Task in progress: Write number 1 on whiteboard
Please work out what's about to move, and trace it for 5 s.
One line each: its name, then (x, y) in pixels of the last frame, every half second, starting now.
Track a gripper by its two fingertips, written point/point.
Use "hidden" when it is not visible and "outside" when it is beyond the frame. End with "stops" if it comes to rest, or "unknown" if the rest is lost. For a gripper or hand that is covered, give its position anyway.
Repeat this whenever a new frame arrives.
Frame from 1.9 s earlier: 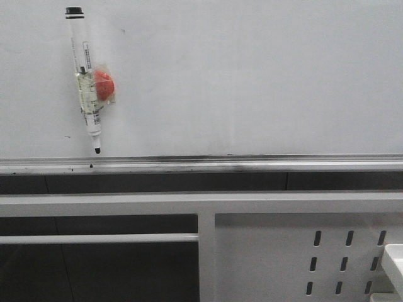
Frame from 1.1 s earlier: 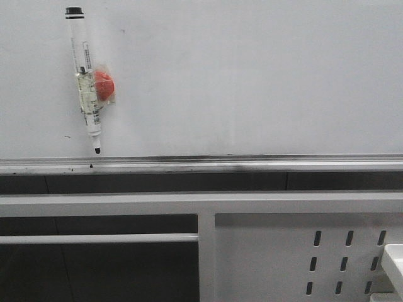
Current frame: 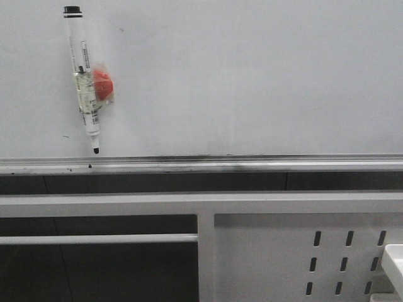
white marker with taped red magnet: (88, 81) (88, 81) (88, 81) (88, 81) (88, 81) (88, 81) (88, 80) (121, 93) (136, 117) (145, 127) (166, 125)
left gripper: outside outside outside outside (76, 120)/(99, 99) (83, 126)/(103, 105) (98, 131)/(108, 111) (135, 139)/(131, 126) (135, 157)/(126, 142) (134, 163)/(126, 140) (157, 158)/(149, 131)
right gripper: outside outside outside outside outside outside outside outside (248, 64)/(268, 53) (222, 82)/(239, 72) (178, 111)/(192, 102)

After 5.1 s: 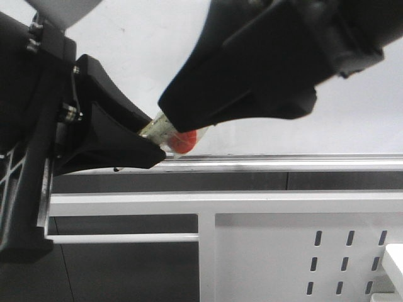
white marker with taped red magnet: (170, 125) (170, 121) (191, 79) (211, 36) (232, 6) (235, 44) (215, 90) (192, 98) (170, 95) (162, 90) (150, 92)
left gripper: (161, 157)/(154, 129) (162, 161)/(152, 127) outside outside outside outside outside (67, 126)/(47, 86) (143, 156)/(120, 108) (149, 169)/(127, 125) (140, 154)/(123, 125)
right gripper: (169, 117)/(183, 108) (180, 108)/(192, 101) outside outside outside (251, 29)/(260, 27) (228, 74)/(237, 68) (205, 75)/(215, 70) (182, 69)/(193, 65) (174, 64)/(185, 59) (173, 65)/(184, 61)

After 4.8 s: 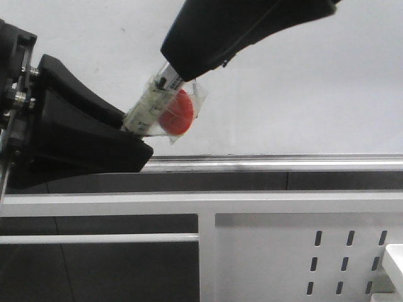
white marker with taped red magnet: (162, 94) (131, 90) (99, 87) (67, 83) (71, 77) (75, 70) stops
left gripper: (149, 157)/(131, 128) (128, 148)/(111, 121) (108, 140)/(92, 114) (88, 131)/(72, 107) (94, 125)/(84, 104) (101, 119)/(95, 102) (105, 114)/(89, 99) (58, 125)/(35, 115) (20, 144)/(4, 135) outside outside

